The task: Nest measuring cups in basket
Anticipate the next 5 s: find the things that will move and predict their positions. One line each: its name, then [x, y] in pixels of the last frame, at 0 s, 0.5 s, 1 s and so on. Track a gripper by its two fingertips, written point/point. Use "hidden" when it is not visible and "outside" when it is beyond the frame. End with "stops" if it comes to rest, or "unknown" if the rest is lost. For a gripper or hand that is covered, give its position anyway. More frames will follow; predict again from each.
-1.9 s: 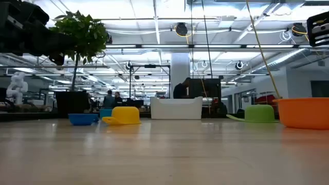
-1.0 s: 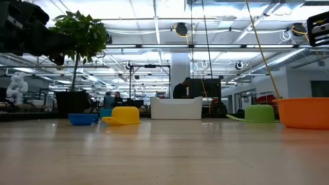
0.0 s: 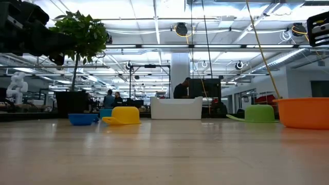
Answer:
robot's right gripper: outside outside outside outside outside outside outside [291, 14]/[285, 19] outside outside outside

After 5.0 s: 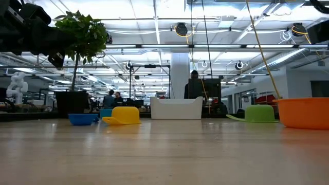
orange measuring cup: [305, 113] [305, 113] [305, 113] [305, 112] [301, 104] [284, 94] [284, 97] [272, 98] [258, 98] [228, 79] [200, 73]
robot's left gripper: [77, 39]/[76, 37] [77, 39]/[76, 37] [77, 37]/[76, 35] [77, 38]/[76, 36] [78, 38]/[76, 36] [79, 46]/[78, 44] [83, 42]/[83, 40] [92, 35]/[92, 34] [105, 35]/[105, 34] [119, 22]/[118, 20] [119, 16]/[119, 14]
robot's right gripper: outside outside outside outside outside outside/[324, 96] [303, 87]/[294, 90] [264, 76]/[261, 77] [272, 82]/[272, 82] [236, 66]/[236, 66] [215, 55]/[215, 55]

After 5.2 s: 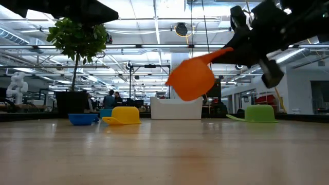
orange measuring cup: [193, 77] [182, 95] [185, 104] [191, 105] [198, 111] stops
robot's left gripper: [119, 18]/[119, 16] [119, 18]/[119, 16] [119, 18]/[119, 16] [119, 18]/[118, 16] [117, 12]/[117, 10] [121, 8]/[120, 6] [123, 12]/[123, 10] [124, 10]/[124, 8] [124, 14]/[124, 13] [123, 23]/[123, 21] [122, 25]/[122, 24]
robot's right gripper: [211, 63]/[211, 63] [202, 78]/[202, 78] [208, 95]/[206, 89] [233, 106]/[224, 96] [249, 94]/[238, 84] [216, 56]/[219, 55] [211, 77]/[212, 77] [216, 87]/[219, 87] [218, 89]/[224, 90] [226, 101]/[231, 101] [222, 100]/[228, 99]

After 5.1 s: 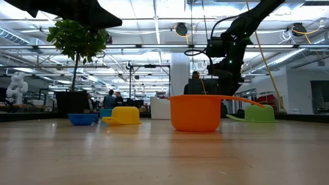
green measuring cup: [258, 115] [258, 115] [258, 115] [258, 115] [258, 115] [258, 115] [258, 114] [256, 110] [243, 94] [229, 77] [216, 60]
robot's left gripper: [122, 25]/[122, 24] [122, 29]/[121, 28] [122, 28]/[122, 26] [124, 31]/[123, 30] [125, 28]/[125, 28] [127, 23]/[127, 22] [127, 22]/[127, 21] [127, 21]/[127, 20] [127, 22]/[127, 21] [127, 23]/[128, 21] [133, 21]/[134, 14]
robot's right gripper: [222, 100]/[227, 100] [222, 100]/[228, 100] [226, 102]/[232, 102] [231, 108]/[238, 107] [228, 112]/[236, 109] [230, 119]/[239, 115] [232, 119]/[236, 117] [231, 118]/[234, 117] [226, 111]/[229, 111] [213, 85]/[216, 86] [191, 42]/[194, 46]

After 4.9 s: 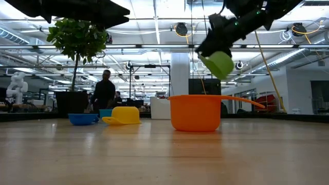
green measuring cup: [218, 64] [208, 43] [205, 28] [206, 19] [207, 17] [207, 17] [206, 21] [202, 33] [188, 32] [177, 33] [177, 38]
robot's left gripper: [129, 21]/[130, 14] [144, 21]/[145, 14] [150, 14]/[151, 3] [180, 9]/outside [200, 20]/[206, 9] [199, 22]/[204, 14] [201, 23]/[201, 22] [195, 34]/[195, 33] [169, 31]/[169, 31] [168, 26]/[168, 26] [168, 33]/[168, 33]
robot's right gripper: [195, 49]/[197, 53] [189, 24]/[191, 29] [192, 5]/[193, 11] outside outside outside outside/[196, 4] [194, 11]/[195, 18] [199, 20]/[202, 29] [208, 33]/[211, 29] [203, 20]/[206, 13]

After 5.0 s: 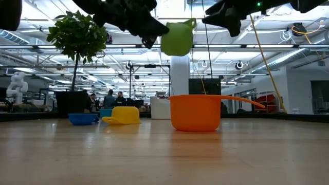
green measuring cup: [177, 38] [178, 39] [177, 37] [173, 42] [168, 50] [167, 52] [174, 48] [187, 39] [197, 28] [194, 30] [192, 28]
robot's left gripper: [168, 33]/[168, 33] [168, 34]/[167, 33] [164, 32]/[164, 32] [159, 41]/[159, 40] [152, 48]/[151, 47] [152, 49]/[151, 49] [158, 60]/[154, 53] [151, 52]/[153, 42] [155, 47]/[156, 38] [158, 32]/[156, 21] [147, 36]/[147, 24]
robot's right gripper: [203, 20]/[206, 13] [198, 24]/[199, 20] [195, 22]/[195, 20] [194, 23]/[194, 23] [179, 36]/[178, 33] [180, 37]/[180, 37] [190, 34]/[190, 34] [207, 26]/[207, 26] [220, 5]/[220, 5] [219, 5]/[219, 5] outside

